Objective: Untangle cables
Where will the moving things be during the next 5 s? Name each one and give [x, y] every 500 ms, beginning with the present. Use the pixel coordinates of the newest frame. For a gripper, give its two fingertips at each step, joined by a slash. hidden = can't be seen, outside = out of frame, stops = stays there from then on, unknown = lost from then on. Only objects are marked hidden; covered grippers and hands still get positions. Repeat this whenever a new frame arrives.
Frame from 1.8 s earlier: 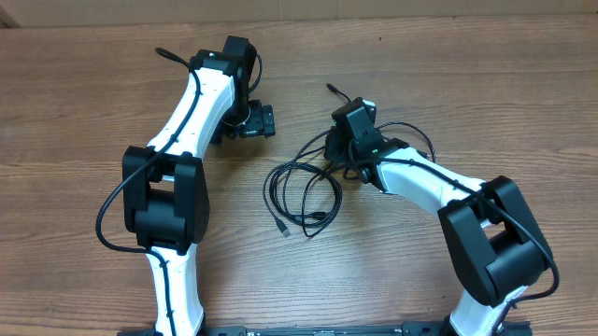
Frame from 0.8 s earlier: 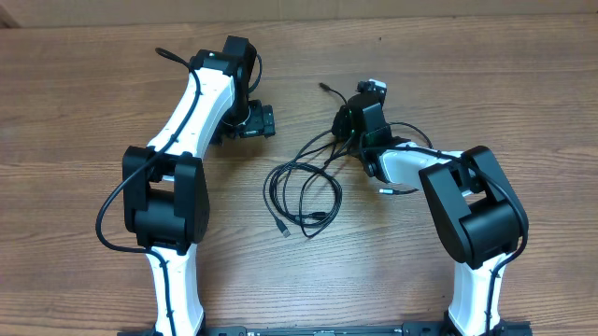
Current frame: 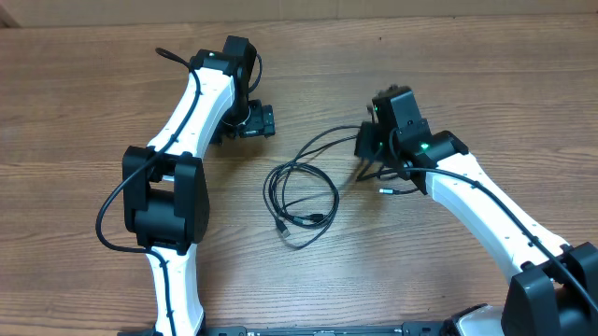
robot's right gripper: [367, 142]/[367, 142] [350, 168]/[372, 173] [332, 156]/[353, 161] [322, 167]/[343, 176] [284, 165]/[305, 170] [287, 160]/[307, 163] [298, 161]/[318, 164] [301, 157]/[319, 160] [297, 155]/[311, 158] [302, 158]/[312, 161] [299, 157]/[307, 159]

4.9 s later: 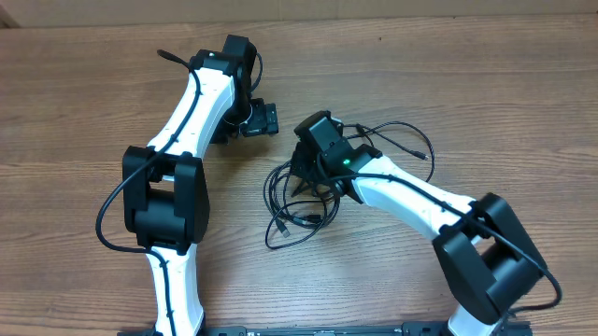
robot's left gripper: [230, 142]/[271, 134] [230, 142]/[271, 134] [230, 142]/[271, 134] [230, 142]/[271, 134] [230, 142]/[271, 134] [230, 142]/[271, 134] [230, 142]/[271, 134] [230, 142]/[271, 134] [232, 137]/[273, 127] [275, 153]/[301, 157] [295, 145]/[308, 159]
robot's right gripper: [298, 160]/[307, 162] [297, 152]/[306, 155] [303, 159]/[315, 162] [302, 163]/[311, 166] [298, 158]/[306, 160] [299, 149]/[307, 152] [306, 152]/[306, 152] [315, 139]/[315, 139] [323, 154]/[323, 154] [341, 154]/[341, 154] [341, 153]/[341, 153]

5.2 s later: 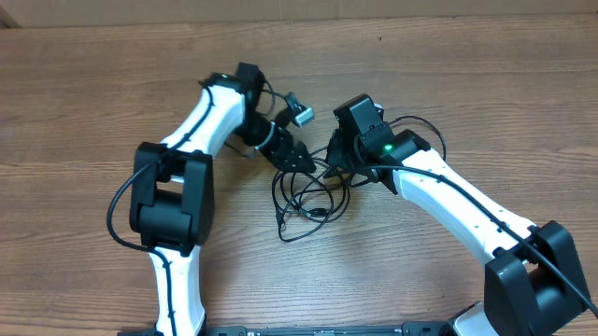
thin black USB cable: [309, 186] [308, 184] [306, 185] [306, 181] [307, 161] [310, 132] [354, 98] [468, 131] [490, 131] [526, 138] [558, 158]
black cable with large USB plug: [320, 188] [320, 188] [320, 189] [321, 188] [325, 178] [328, 170] [333, 163] [337, 163] [329, 159] stops
black cable with silver plug: [346, 165] [347, 165] [346, 166] [344, 163] [339, 155] [339, 151] stops
robot's left gripper: [297, 156]/[315, 169] [254, 156]/[286, 162] [244, 168]/[276, 175] [242, 169]/[275, 175] [236, 167]/[272, 174] stops
robot's right gripper: [341, 152]/[341, 152] [341, 152]/[341, 152] [341, 151]/[341, 151] [330, 137]/[330, 137] [319, 73]/[319, 73] [324, 8]/[324, 8] outside outside outside outside outside

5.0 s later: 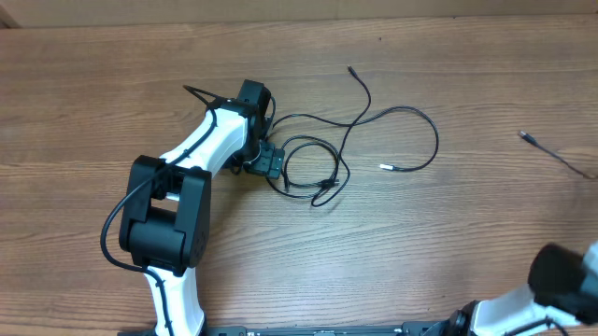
thin black USB cable: [558, 158] [553, 158] [523, 157] [523, 157] [523, 157] [523, 157] [546, 169] [554, 173] [557, 175] stops
black cable with silver plug: [341, 150] [341, 150] [341, 150] [341, 150] [341, 150] [341, 150] [341, 150] [338, 149] [334, 148] [330, 147] [329, 147]
robot's left gripper: [233, 167]/[272, 174] [233, 167]/[272, 174] [233, 167]/[272, 174] [233, 167]/[272, 174] [233, 167]/[272, 174] [233, 167]/[272, 174] [233, 167]/[272, 174] [236, 167]/[269, 173] [236, 154]/[270, 159] [261, 139]/[274, 139] [254, 136]/[277, 136]
robot's right gripper: outside outside outside [557, 129]/[569, 141] [479, 130]/[492, 142] [466, 143]/[468, 144] [503, 152]/[505, 154] [512, 153]/[518, 159] [441, 134]/[456, 144] [391, 141]/[407, 149] [361, 151]/[378, 156]

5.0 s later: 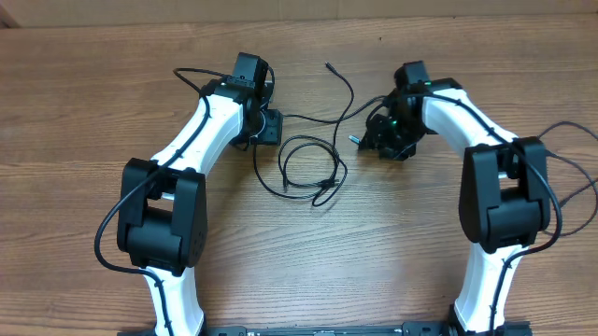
black cable with large USB plug: [321, 156] [321, 156] [322, 156] [323, 155] [323, 156] [317, 159] [307, 164] [305, 162] [304, 148] [309, 124] [318, 118]
robot's left gripper: [254, 136]/[277, 136] [248, 148]/[275, 148] [262, 151]/[298, 155] [255, 152]/[290, 158] [239, 156]/[275, 164] [214, 163]/[254, 160] [211, 165]/[250, 159] [211, 165]/[250, 159] [211, 165]/[250, 159] [211, 166]/[250, 159] [225, 163]/[262, 158]
robot's right gripper: [361, 151]/[378, 156] [352, 152]/[372, 157] [349, 150]/[371, 156] [343, 150]/[373, 159] [343, 149]/[374, 159] [342, 127]/[373, 136] [320, 149]/[342, 151] [336, 161]/[336, 161] [336, 115]/[336, 115] [347, 55]/[347, 55] [354, 50]/[354, 50]

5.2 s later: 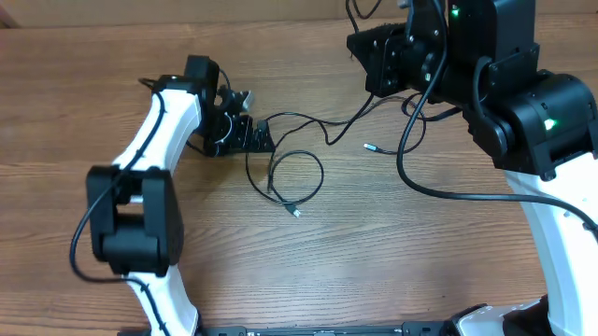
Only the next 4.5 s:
black cable with large USB plug: [321, 120] [332, 97] [345, 76] [366, 67] [453, 93] [488, 100] [506, 108] [521, 118] [532, 128] [528, 137]
robot's left gripper: [238, 149]/[273, 146] [239, 146]/[274, 143] [234, 145]/[270, 141] [248, 146]/[280, 145] [261, 140]/[288, 143] [239, 143]/[274, 142] stops
robot's right gripper: [353, 41]/[353, 41] outside outside outside outside outside outside outside outside [562, 110]/[562, 110]

